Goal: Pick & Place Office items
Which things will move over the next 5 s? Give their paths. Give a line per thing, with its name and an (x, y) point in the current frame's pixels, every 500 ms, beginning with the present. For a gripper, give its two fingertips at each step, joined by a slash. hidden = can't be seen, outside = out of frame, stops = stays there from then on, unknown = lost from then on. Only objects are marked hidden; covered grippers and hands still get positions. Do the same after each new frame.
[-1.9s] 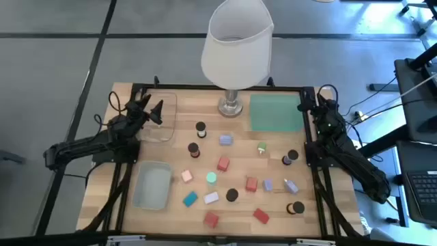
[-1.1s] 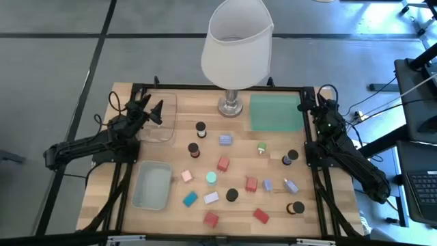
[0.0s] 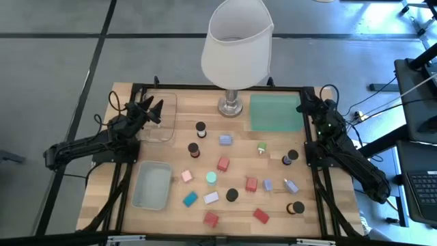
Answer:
robot's left gripper: (154, 97)/(163, 101) (160, 100)/(169, 108) (167, 106)/(172, 116) (159, 100)/(168, 106) (163, 101)/(170, 110) (171, 116)/(169, 131) (168, 109)/(168, 122) (175, 108)/(177, 121) (188, 109)/(193, 124) (192, 113)/(197, 128) (193, 115)/(196, 129)
robot's right gripper: (304, 91)/(312, 93) (298, 95)/(308, 94) (283, 109)/(289, 102) (281, 116)/(284, 107) (285, 106)/(290, 100) (284, 108)/(289, 101) (284, 107)/(289, 101) (286, 103)/(292, 98) (277, 106)/(282, 100) (275, 141)/(277, 133) (269, 143)/(271, 130)

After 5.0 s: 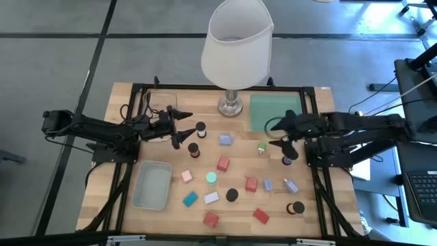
robot's right gripper: (269, 143)/(271, 130) (280, 150)/(284, 139) (281, 154)/(290, 141) (285, 156)/(293, 142) (285, 159)/(294, 145) (287, 160)/(295, 146) (289, 163)/(297, 149) (291, 160)/(295, 152) (285, 153)/(288, 144) (278, 123)/(282, 114) (283, 107)/(288, 99)

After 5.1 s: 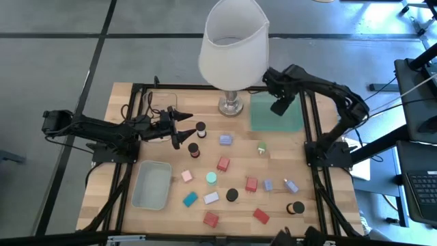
robot's right gripper: (285, 106)/(290, 98) (291, 108)/(296, 102) (288, 104)/(294, 98) (288, 100)/(297, 92) (288, 100)/(298, 93) (276, 131)/(281, 121) (265, 155)/(264, 144) (260, 157)/(260, 148) (258, 160)/(254, 148) (264, 158)/(257, 149) (267, 152)/(260, 144)

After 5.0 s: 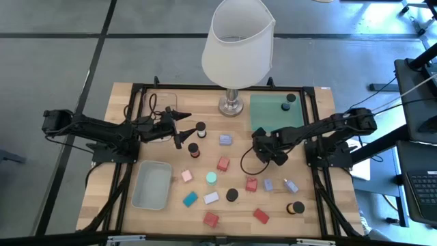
green and white plug adapter: hidden hidden hidden (213, 126) (211, 130) (209, 134) stops
robot's left gripper: (192, 115)/(197, 129) (192, 115)/(197, 129) (192, 115)/(196, 129) (193, 116)/(197, 131) (208, 129)/(211, 147) (210, 129)/(214, 146) (211, 131)/(213, 146) (211, 133)/(213, 142) stops
robot's right gripper: (267, 152)/(260, 144) (264, 148)/(262, 142) (231, 131)/(233, 124) (212, 127)/(213, 120) (207, 137)/(207, 129) (207, 142)/(207, 134) (208, 140)/(208, 132) stops

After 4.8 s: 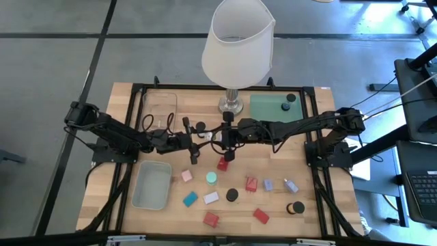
green and white plug adapter: (208, 137) (208, 134) (191, 112) hidden hidden hidden hidden hidden hidden hidden (154, 116)
robot's left gripper: (211, 132)/(213, 139) (210, 129)/(212, 136) (189, 107)/(195, 111) (188, 99)/(193, 102) (171, 104)/(176, 107) (157, 110)/(163, 113) (153, 111)/(159, 113) (152, 111)/(159, 113) (152, 111)/(159, 114) (153, 110)/(161, 113) (168, 103)/(176, 107)
robot's right gripper: (208, 140)/(208, 132) (212, 143)/(213, 128) (230, 137)/(232, 124) (231, 136)/(233, 124) (231, 136)/(233, 124) (229, 136)/(232, 124) (227, 135)/(230, 123) (228, 135)/(230, 124) (232, 136)/(236, 125) (230, 154)/(231, 143) (230, 156)/(231, 144)

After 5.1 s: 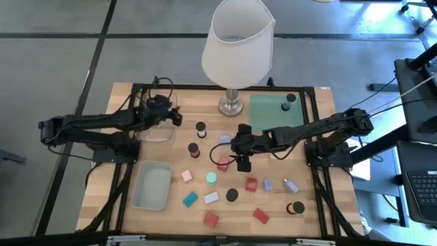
lavender block-shaped charger: (225, 139) (225, 139) (225, 139) (225, 139) (225, 139) (225, 139) (225, 139) (224, 137) (223, 132) (221, 127) (188, 114)
robot's left gripper: (174, 104)/(181, 107) (194, 121)/(197, 129) (208, 130)/(211, 141) (223, 133)/(225, 144) (228, 136)/(228, 147) (227, 133)/(228, 143) (227, 135)/(227, 145) (226, 136)/(226, 145) (226, 137)/(226, 145) (225, 123)/(226, 132) (187, 110)/(191, 119)
robot's right gripper: (230, 156)/(230, 144) (229, 155)/(229, 144) (229, 155)/(230, 144) (248, 139)/(251, 127) (258, 130)/(261, 118) stops

